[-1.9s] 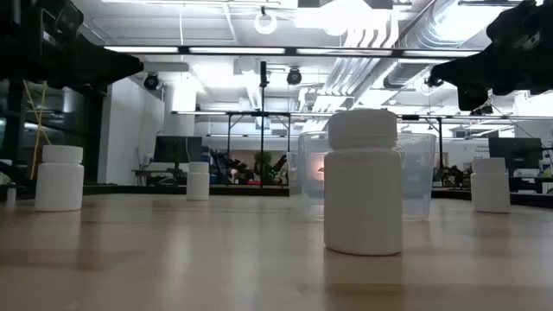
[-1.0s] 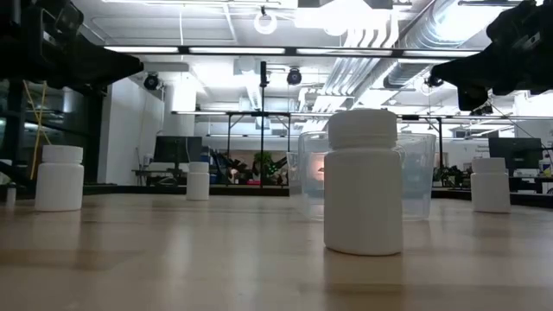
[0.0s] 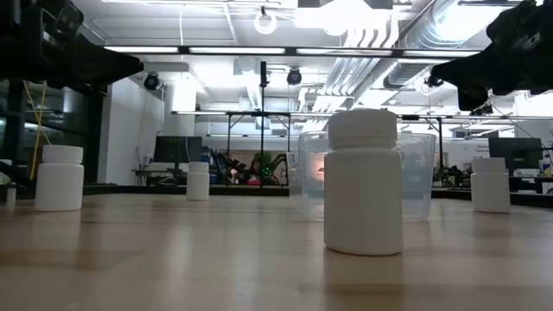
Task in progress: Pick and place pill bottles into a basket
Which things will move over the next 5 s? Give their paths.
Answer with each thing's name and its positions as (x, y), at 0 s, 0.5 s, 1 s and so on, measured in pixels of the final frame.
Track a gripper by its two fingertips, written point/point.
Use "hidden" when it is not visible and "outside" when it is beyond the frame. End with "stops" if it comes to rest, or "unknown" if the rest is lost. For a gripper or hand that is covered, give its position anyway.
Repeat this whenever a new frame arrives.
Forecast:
robot's right gripper: (433, 73)/(433, 73) (433, 73)/(433, 73) (433, 73)/(433, 73) (433, 73)/(433, 73) (433, 73)/(433, 73) (433, 73)/(433, 73) (432, 62)/(432, 62) (431, 52)/(431, 52) (430, 62)/(430, 62) (426, 68)/(425, 72) (438, 16)/(431, 38)

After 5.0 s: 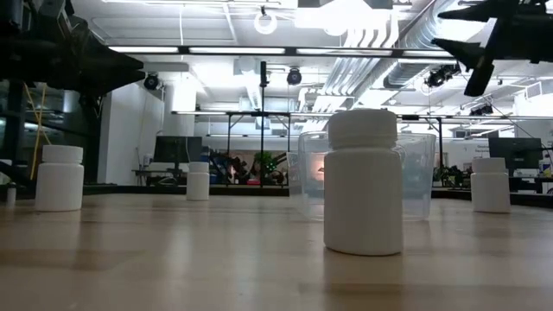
robot's right gripper: (438, 16)/(431, 38) (423, 15)/(424, 36) (407, 2)/(411, 19) (424, 42)/(440, 62) (444, 91)/(467, 99) (463, 137)/(489, 139) (465, 165)/(497, 170) (464, 167)/(494, 171) (472, 187)/(498, 185) (476, 191)/(498, 189) (480, 190)/(496, 189)

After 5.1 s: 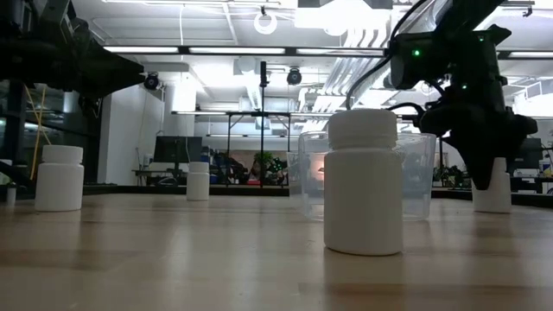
white pill bottle: (491, 186) (505, 182) (475, 158) (434, 125) (389, 96) (351, 79) (337, 84) (350, 111) hidden hidden hidden
robot's right gripper: (482, 190)/(496, 189) (495, 187)/(509, 187) (467, 160)/(481, 163) (418, 124)/(432, 130) (373, 96)/(386, 106) (334, 63)/(346, 74) (333, 83)/(342, 90) (344, 112)/(352, 118) (343, 138)/(350, 143) (344, 154)/(347, 156) (355, 169)/(356, 168)

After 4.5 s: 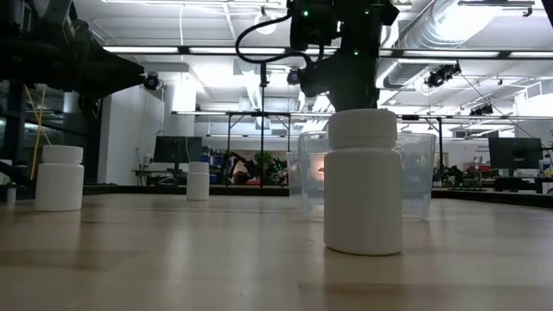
robot's right gripper: (344, 154)/(347, 156) (355, 169)/(356, 168) (358, 176)/(356, 175) (359, 178)/(357, 176) (363, 177)/(361, 175) (352, 149)/(352, 150) (317, 91)/(325, 96) (334, 90)/(346, 91) (343, 97)/(361, 99) (353, 78)/(371, 81) (363, 90)/(382, 98)

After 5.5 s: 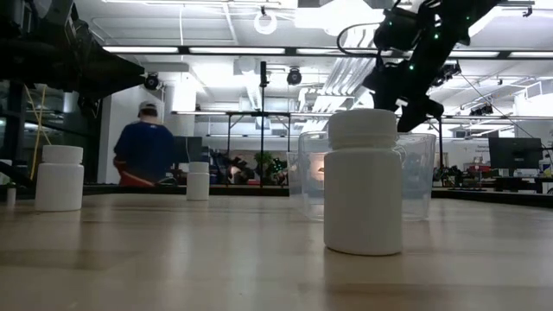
robot's right gripper: (370, 133)/(390, 139) (367, 148)/(392, 154) (366, 168)/(392, 172) (365, 174)/(390, 178) (365, 179)/(391, 182) (367, 180)/(390, 182) (371, 180)/(385, 181) (377, 181)/(391, 182) (377, 173)/(390, 174) (369, 149)/(381, 153) (357, 111)/(368, 120)

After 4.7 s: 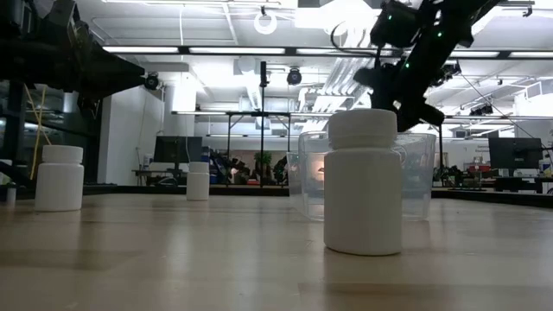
robot's right gripper: (365, 136)/(378, 142) (352, 100)/(361, 110) (347, 68)/(353, 81) (356, 83)/(360, 95) (363, 126)/(367, 133) (363, 152)/(367, 155) (363, 156)/(367, 159) (362, 155)/(367, 159) (362, 155)/(367, 159) (362, 155)/(367, 159) (315, 79)/(318, 93)

